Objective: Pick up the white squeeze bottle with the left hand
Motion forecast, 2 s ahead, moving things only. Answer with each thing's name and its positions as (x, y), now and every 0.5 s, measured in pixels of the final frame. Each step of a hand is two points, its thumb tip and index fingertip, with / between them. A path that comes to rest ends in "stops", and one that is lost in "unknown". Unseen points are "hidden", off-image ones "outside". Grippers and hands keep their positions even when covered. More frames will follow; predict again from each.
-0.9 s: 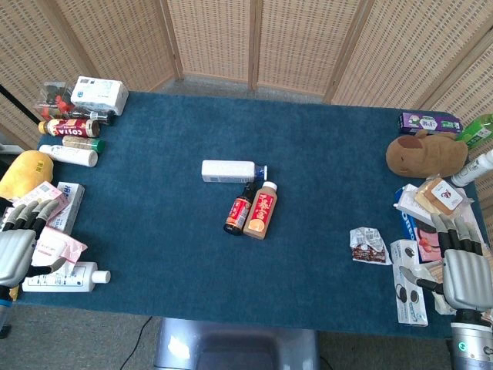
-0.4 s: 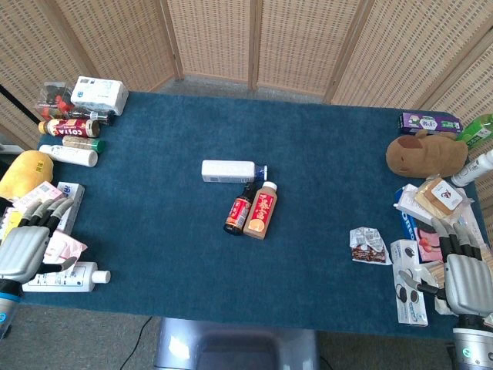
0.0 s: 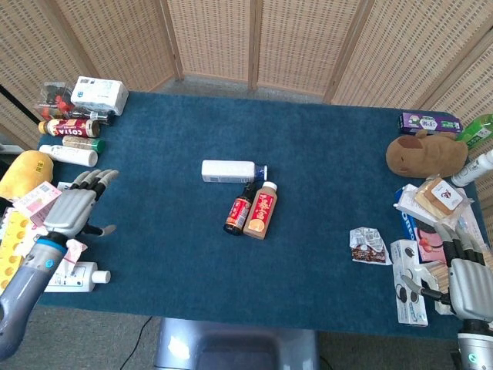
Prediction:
left hand: (115, 227)/(118, 172) (172, 200)/(180, 152) (210, 191)/(217, 146) (230, 190)/(234, 162) (224, 179)/(226, 150)
right hand: (402, 277)/(436, 224) (421, 281)/(458, 230) (444, 290)/(490, 240) (458, 296)/(491, 246) (453, 295)/(491, 245)

